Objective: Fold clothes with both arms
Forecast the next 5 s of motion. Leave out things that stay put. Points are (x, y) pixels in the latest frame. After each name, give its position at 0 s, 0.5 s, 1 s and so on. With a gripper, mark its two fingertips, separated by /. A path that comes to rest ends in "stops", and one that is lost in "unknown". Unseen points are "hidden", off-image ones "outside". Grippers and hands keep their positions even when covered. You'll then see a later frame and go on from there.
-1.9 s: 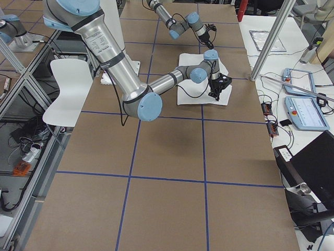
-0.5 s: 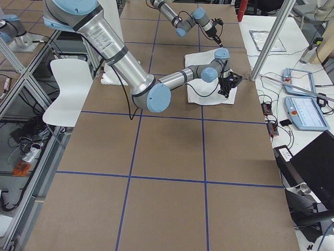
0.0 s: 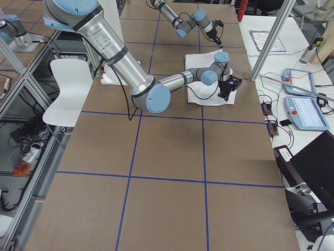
white shirt: (210, 79) (210, 79) (210, 79) (210, 79) (210, 79) (210, 79) (210, 79) (210, 79) (210, 79) (201, 84) (190, 90)
robot's right gripper: (227, 101)/(226, 101) (227, 101)/(226, 101) (227, 102)/(226, 102) (230, 97)/(225, 102) (226, 92)/(220, 99) (206, 95)/(200, 101) (198, 96)/(192, 103) (196, 97)/(190, 103) (193, 100)/(192, 102) (189, 99)/(188, 99) (157, 96)/(157, 97)

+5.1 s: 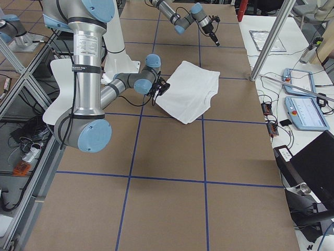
white shirt: (188, 91) (171, 94) (169, 94) (169, 94) (169, 94) (169, 94) (169, 94) (173, 92) (182, 86) (190, 81) (196, 78)
robot's left gripper: (218, 45)/(219, 46) (206, 45)/(207, 45) (189, 49)/(190, 48) (179, 54)/(181, 55) (173, 60)/(176, 62) (175, 62)/(177, 64) (176, 64)/(178, 66) (179, 66)/(179, 66) (194, 62)/(194, 62) (217, 61)/(217, 61) (224, 61)/(224, 61)
robot's right gripper: (153, 96)/(153, 96) (132, 94)/(132, 94) (141, 87)/(134, 92) (166, 83)/(156, 91) (176, 86)/(166, 94) (175, 87)/(166, 95) (175, 87)/(166, 95) (175, 88)/(166, 96) (175, 88)/(166, 96) (178, 87)/(169, 95) (179, 82)/(170, 91)

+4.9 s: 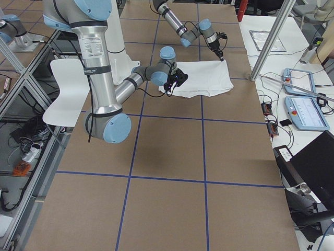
robot's left gripper: (224, 61)/(224, 61) (225, 62)/(225, 62) (224, 61)/(226, 62) (224, 61)/(226, 62) (224, 61)/(225, 62) (223, 60)/(224, 62) (221, 59)/(222, 60) (203, 59)/(204, 59) (176, 53)/(177, 54) (163, 59)/(165, 60) (161, 62)/(163, 63)
robot's right gripper: (179, 82)/(170, 91) (174, 83)/(166, 91) (168, 84)/(160, 93) (165, 85)/(157, 94) (166, 85)/(158, 92) (165, 87)/(161, 91) (164, 87)/(163, 87) (162, 85)/(162, 86) stops

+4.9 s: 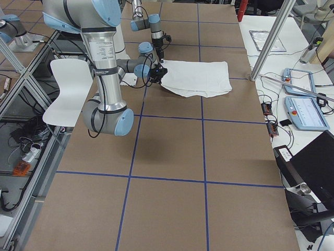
white shirt: (196, 78) (196, 78) (196, 78) (194, 78) (191, 77) (188, 76) (188, 75) (192, 75) (194, 75) stops
robot's left gripper: (161, 62)/(163, 63) (162, 61)/(164, 63) (163, 62)/(163, 63) (162, 61)/(162, 61) (153, 53)/(153, 53) (160, 48)/(160, 48) (183, 53)/(183, 53) (197, 52)/(197, 52) (204, 53)/(204, 53) (210, 50)/(212, 52) (213, 46)/(214, 47)
robot's right gripper: (161, 83)/(160, 84) (161, 83)/(160, 84) (160, 83)/(160, 83) (160, 83)/(160, 83) (152, 80)/(152, 80) (157, 72)/(157, 72) (179, 74)/(179, 75) (196, 76)/(196, 77) (205, 76)/(204, 77) (215, 82)/(212, 85) (223, 90)/(217, 100)

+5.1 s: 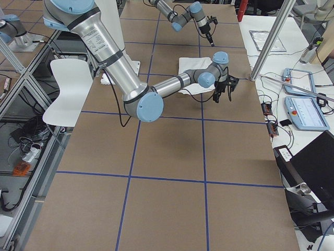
robot's left gripper: (213, 45)/(214, 47) (210, 31)/(210, 33) (209, 8)/(208, 10) (202, 1)/(201, 3) outside/(202, 2) outside/(200, 2) outside/(199, 2) stops
robot's right gripper: (223, 93)/(217, 102) (218, 119)/(215, 131) (212, 144)/(211, 160) (206, 153)/(205, 171) (202, 155)/(202, 172) (203, 155)/(204, 172) (203, 153)/(204, 170) (203, 152)/(204, 169) stops

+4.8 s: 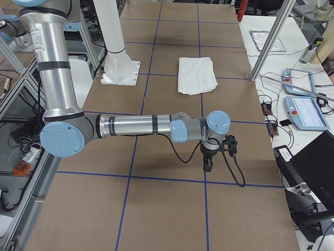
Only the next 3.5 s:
robot's right gripper: (204, 152)/(205, 169) (204, 148)/(205, 166) (197, 151)/(197, 169) (194, 155)/(194, 172) (195, 156)/(195, 174) (196, 157)/(196, 174) (195, 156)/(195, 173) (195, 154)/(195, 172)

